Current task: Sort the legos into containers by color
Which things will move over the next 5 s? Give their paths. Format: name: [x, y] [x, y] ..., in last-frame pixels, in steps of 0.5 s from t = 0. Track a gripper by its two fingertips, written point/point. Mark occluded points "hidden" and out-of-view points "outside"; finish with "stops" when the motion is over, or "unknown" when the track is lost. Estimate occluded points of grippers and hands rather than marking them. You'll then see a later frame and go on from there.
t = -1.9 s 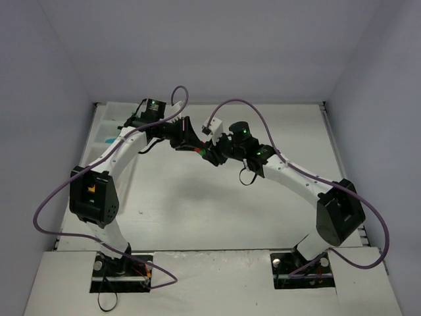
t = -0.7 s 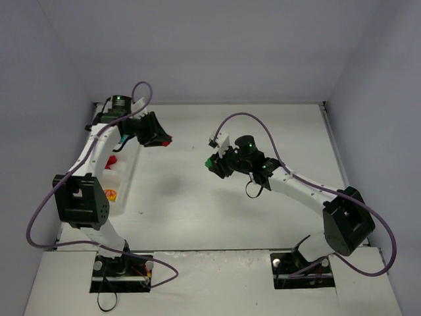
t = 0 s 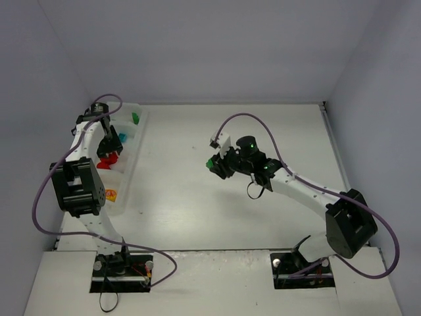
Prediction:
bright green lego brick: [210, 164] [212, 164] [211, 162] [211, 161] [212, 161] [212, 161] [211, 158] [208, 157] [207, 156] [206, 153] [192, 137]
robot's left gripper: [111, 158]/[118, 155] [118, 155]/[132, 148] [198, 157]/[209, 155] [208, 160]/[218, 158] [213, 160]/[216, 159] [214, 160]/[219, 159] [214, 156]/[217, 156] [210, 155]/[213, 155] [207, 153]/[210, 153] [208, 152]/[211, 152] [194, 138]/[197, 138]
robot's right gripper: [211, 169]/[214, 164] [212, 169]/[215, 164] [212, 167]/[215, 162] [212, 166]/[215, 161] [212, 166]/[216, 162] [212, 166]/[215, 162] [210, 163]/[216, 155] [208, 161]/[216, 149] [209, 162]/[215, 152] [210, 160]/[213, 156] [212, 168]/[215, 163]

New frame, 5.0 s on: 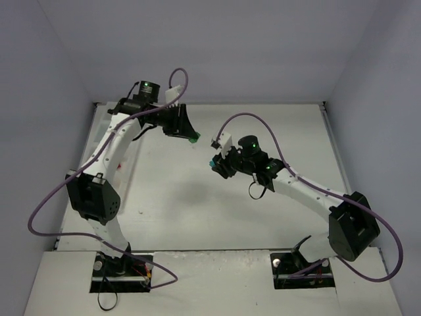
bright green lego brick: [194, 138] [158, 117] [129, 111] [129, 116] hidden [130, 118] stops
teal lego brick: [213, 163] [215, 168] [218, 165] [219, 162] [218, 156] [217, 155] [216, 155] hidden [212, 152] stops
robot's left gripper: [194, 138]/[197, 138] [154, 115]/[159, 115] [124, 109]/[128, 108] [123, 112]/[135, 108] [193, 123]/[202, 123] [211, 148]/[220, 148] [217, 155]/[223, 155] [218, 155]/[221, 155] [213, 150]/[216, 151] stops
robot's right gripper: [212, 168]/[215, 163] [215, 172]/[218, 168] [218, 170]/[222, 165] [220, 168]/[223, 164] [218, 161]/[222, 156] [217, 159]/[220, 154] [216, 159]/[220, 154] [212, 165]/[224, 148] [214, 163]/[223, 151] [214, 163]/[222, 152] [214, 157]/[219, 149]

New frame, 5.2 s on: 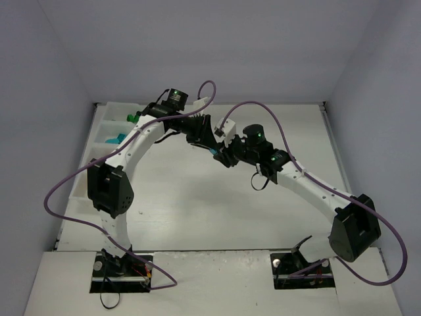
teal lego brick: [213, 151] [206, 147] [169, 134] [119, 125] [125, 137] [129, 144] hidden [129, 144] hidden hidden [129, 144]
dark green lego brick: hidden hidden [224, 164] [224, 164] [225, 163] [223, 160] [221, 157] [220, 159] [206, 148] [186, 134] hidden
robot's left gripper: [216, 150]/[218, 150] [211, 148]/[213, 147] [160, 132]/[164, 131] [119, 126]/[123, 126] [120, 131]/[131, 129] [167, 130]/[179, 128] [214, 152]/[223, 152] [218, 157]/[228, 158] [225, 159]/[227, 159] [174, 126]/[178, 126] [126, 109]/[130, 108]
robot's right gripper: [215, 155]/[218, 151] [218, 161]/[222, 156] [222, 166]/[226, 162] [223, 166]/[226, 162] [223, 166]/[227, 161] [221, 161]/[225, 156] [219, 159]/[222, 154] [217, 161]/[220, 156] [217, 164]/[221, 157] [212, 167]/[227, 151] [212, 167]/[228, 153]

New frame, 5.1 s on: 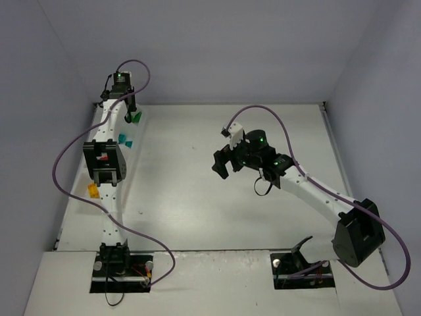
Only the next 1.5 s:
robot's left gripper: [126, 109]/[130, 109] [116, 111]/[131, 109] [85, 127]/[110, 120] [103, 171]/[127, 168]
robot's right gripper: [213, 168]/[228, 153] [215, 168]/[232, 155] [235, 147]/[257, 138] [256, 149]/[281, 144]

